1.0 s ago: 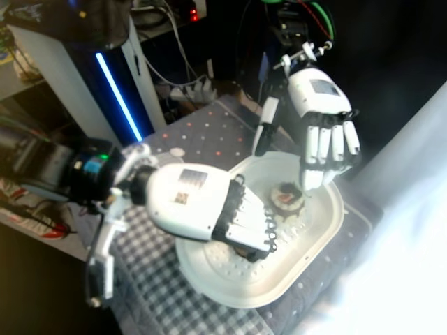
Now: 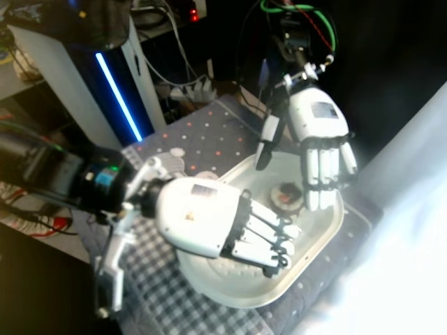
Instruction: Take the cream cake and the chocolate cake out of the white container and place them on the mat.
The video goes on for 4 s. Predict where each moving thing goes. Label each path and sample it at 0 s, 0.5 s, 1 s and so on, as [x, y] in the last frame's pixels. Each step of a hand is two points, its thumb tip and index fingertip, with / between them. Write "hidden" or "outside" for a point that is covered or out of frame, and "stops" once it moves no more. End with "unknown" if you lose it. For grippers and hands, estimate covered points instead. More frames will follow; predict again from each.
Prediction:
cream cake with fruit topping: [287, 199] [287, 199] [286, 199] [284, 194] [283, 188] [276, 163] [254, 148] [231, 134] [213, 123]
brown chocolate cake: hidden hidden hidden hidden hidden [231, 225] [205, 206] [178, 186] [157, 171]
left robot hand: [244, 221]/[299, 231] [247, 224]/[297, 236] [245, 228]/[286, 238] [242, 231]/[270, 236] [238, 228]/[263, 231] [220, 216]/[243, 215] [194, 198]/[215, 197] [169, 179]/[187, 178] [148, 165]/[165, 163]
right robot hand: [259, 168]/[312, 210] [259, 176]/[310, 219] [268, 185]/[303, 224] [272, 191]/[294, 216] [272, 186]/[291, 207] [265, 162]/[277, 185] [244, 148]/[255, 169] [223, 133]/[232, 153] [207, 121]/[214, 140]

